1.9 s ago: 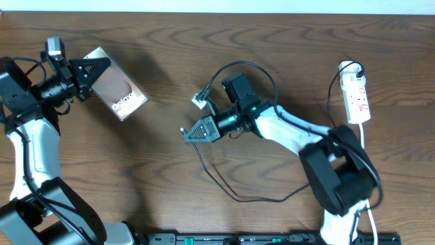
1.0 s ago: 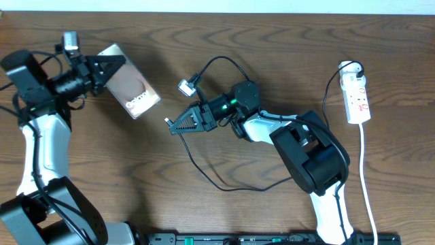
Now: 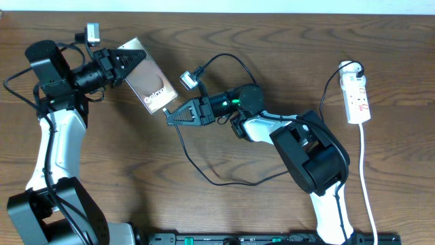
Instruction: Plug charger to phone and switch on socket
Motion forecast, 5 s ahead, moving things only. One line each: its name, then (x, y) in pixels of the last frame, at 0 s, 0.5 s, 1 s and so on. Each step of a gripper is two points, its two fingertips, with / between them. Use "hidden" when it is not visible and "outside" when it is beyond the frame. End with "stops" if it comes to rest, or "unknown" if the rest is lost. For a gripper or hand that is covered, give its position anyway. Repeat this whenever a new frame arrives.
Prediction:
robot's left gripper: (143, 54)/(143, 53) (143, 54)/(144, 54) (144, 55)/(144, 54) (145, 56)/(145, 56) (145, 56)/(145, 56) (145, 57)/(145, 57) (145, 58)/(146, 58) (146, 58)/(146, 58) (150, 58)/(150, 58) (149, 57)/(149, 57) (152, 59)/(152, 58)
robot's right gripper: (169, 121)/(169, 121) (169, 121)/(169, 121) (170, 121)/(170, 121) (171, 121)/(171, 121) (171, 121)/(171, 121) (171, 122)/(171, 122) (171, 122)/(171, 122) (171, 122)/(171, 122) (171, 123)/(171, 123) (170, 119)/(170, 119) (170, 106)/(166, 105)

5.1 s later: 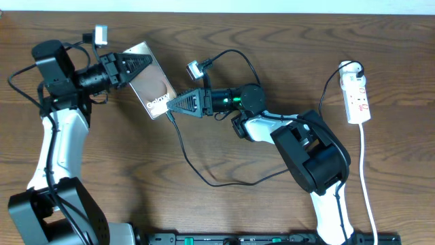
Galaxy smartphone: (151, 80) (134, 81) (130, 81) (134, 81) (164, 110) (167, 136) (164, 142) (166, 147) (167, 149) (167, 153) (169, 154)
black charger cable: (285, 171) (272, 169) (270, 168) (271, 168) (289, 192) (293, 202) (292, 203) (292, 206) (293, 207) (294, 210) (294, 211)
robot's left gripper: (149, 58)/(149, 58) (126, 59)/(126, 58) (127, 59)/(127, 59) (128, 59)/(128, 59) (162, 92)/(163, 91) (161, 122)/(162, 121) (157, 127)/(157, 127) (159, 135)/(159, 134) (158, 137)/(163, 131) (158, 143)/(165, 131) (156, 148)/(164, 135)
robot's right gripper: (170, 105)/(166, 104) (194, 76)/(195, 86) (198, 90)/(207, 103) (221, 97)/(245, 106) (250, 107)/(280, 116) stops

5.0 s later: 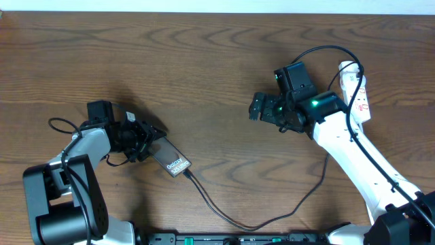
robot's left gripper: (156, 148)/(164, 135) (156, 148)/(164, 135) (156, 150)/(164, 137) (155, 152)/(164, 139) (155, 153)/(164, 140) (155, 156)/(164, 143) (152, 160)/(163, 145) (135, 137)/(156, 126) (109, 103)/(140, 99) (113, 96)/(147, 95) (117, 95)/(151, 95)
robot's right gripper: (251, 109)/(282, 118) (251, 109)/(282, 118) (251, 109)/(282, 118) (251, 109)/(282, 118) (251, 109)/(282, 118) (251, 109)/(282, 118) (251, 109)/(282, 118) (251, 109)/(282, 118) (248, 110)/(278, 119) (244, 113)/(274, 121) (300, 73)/(333, 85)

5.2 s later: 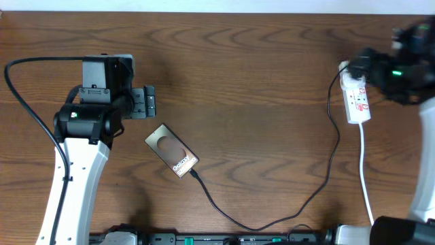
robot's right gripper: (347, 67)/(379, 84) (375, 81)/(404, 95) (358, 81)/(383, 89) (340, 79)/(364, 84) (341, 81)/(365, 87) (341, 80)/(365, 87) (337, 84)/(361, 91) (352, 83)/(378, 92) (348, 75)/(374, 83) (339, 78)/(364, 86) (337, 80)/(361, 88)

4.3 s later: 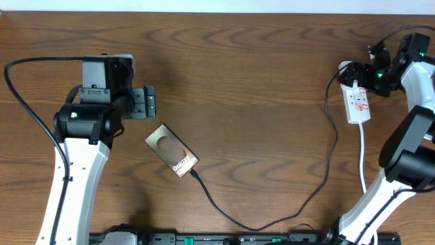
robot's right gripper: (339, 79)/(364, 86) (338, 78)/(363, 86) (336, 79)/(361, 87) (336, 79)/(360, 87) (336, 79)/(360, 87) (335, 80)/(359, 88) (335, 80)/(358, 89) (336, 88)/(361, 100) (371, 91)/(402, 107) (378, 88)/(412, 106) (378, 87)/(412, 106)

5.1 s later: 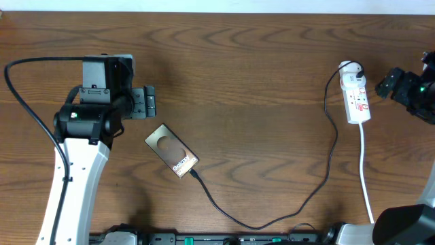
robot's left gripper: (116, 95)/(151, 96) (98, 119)/(138, 119) (92, 126)/(134, 126) (107, 121)/(145, 123) (112, 130)/(149, 133) (124, 137)/(157, 140) stops
robot's right gripper: (378, 87)/(412, 106) (378, 87)/(412, 106) (378, 87)/(412, 106) (378, 88)/(412, 106) (378, 88)/(412, 106) (378, 87)/(412, 106) (378, 88)/(412, 106) (378, 88)/(412, 106) (378, 87)/(412, 106) (347, 63)/(381, 73) (318, 95)/(353, 95)

